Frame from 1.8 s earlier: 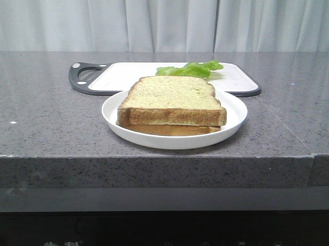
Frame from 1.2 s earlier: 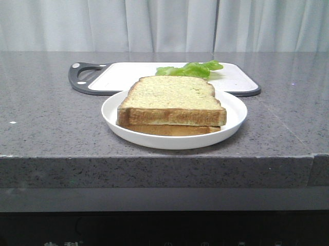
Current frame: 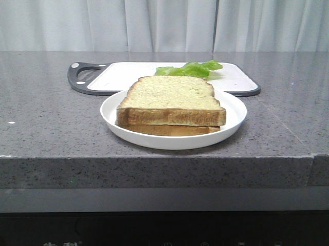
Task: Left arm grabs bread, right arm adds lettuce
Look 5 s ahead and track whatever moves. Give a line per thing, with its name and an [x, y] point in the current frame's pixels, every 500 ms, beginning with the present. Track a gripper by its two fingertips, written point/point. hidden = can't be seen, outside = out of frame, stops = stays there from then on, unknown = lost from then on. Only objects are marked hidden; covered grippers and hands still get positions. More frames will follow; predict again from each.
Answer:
slice of bread: [172, 100] [172, 100] [172, 100] [172, 100] [172, 100] [168, 92] [163, 81] [158, 70] [106, 61] [53, 51] [10, 44]
robot's left gripper: outside outside outside [142, 48]/[167, 35] [160, 80]/[183, 68] [167, 89]/[188, 78] [177, 81]/[180, 79] [160, 11]/[164, 8] outside outside outside

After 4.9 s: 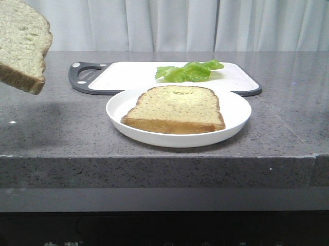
green lettuce leaf: [189, 71] [189, 71] [189, 71] [189, 71] [189, 71] [189, 71] [189, 71] [189, 71] [189, 70] [191, 61] [196, 21]
robot's right gripper: outside [227, 24]/[254, 21] [198, 57]/[220, 56] [193, 66]/[213, 66] [192, 66]/[209, 65] [193, 66]/[210, 65] [195, 67]/[210, 65] [196, 67]/[210, 66] [206, 73]/[207, 73] [208, 60]/[209, 60] outside

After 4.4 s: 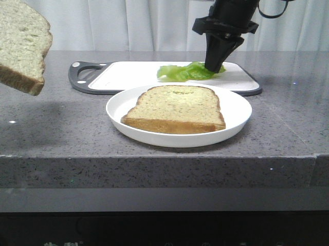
slice of bread: [10, 44] [10, 44] [10, 44] [10, 44] [10, 44] [10, 44] [10, 44] [10, 41] [10, 40] [10, 40] [39, 11]
green lettuce leaf: [190, 71] [196, 25] [194, 6] [182, 49] [171, 91] [172, 96] stops
robot's right gripper: [207, 70]/[208, 69] [211, 16]/[213, 16] outside [216, 61]/[218, 61] [196, 86]/[199, 86] [193, 94]/[201, 94] [190, 29]/[209, 33] [212, 17]/[212, 17] outside outside outside

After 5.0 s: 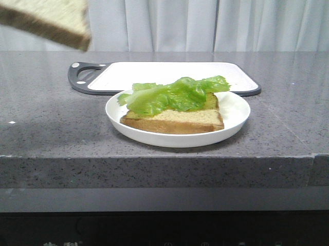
slice of bread: [36, 11] [136, 2] [184, 70] [184, 72] [185, 74] stops
robot's left gripper: outside outside [183, 37]/[187, 28] [157, 63]/[175, 30] outside outside outside stops

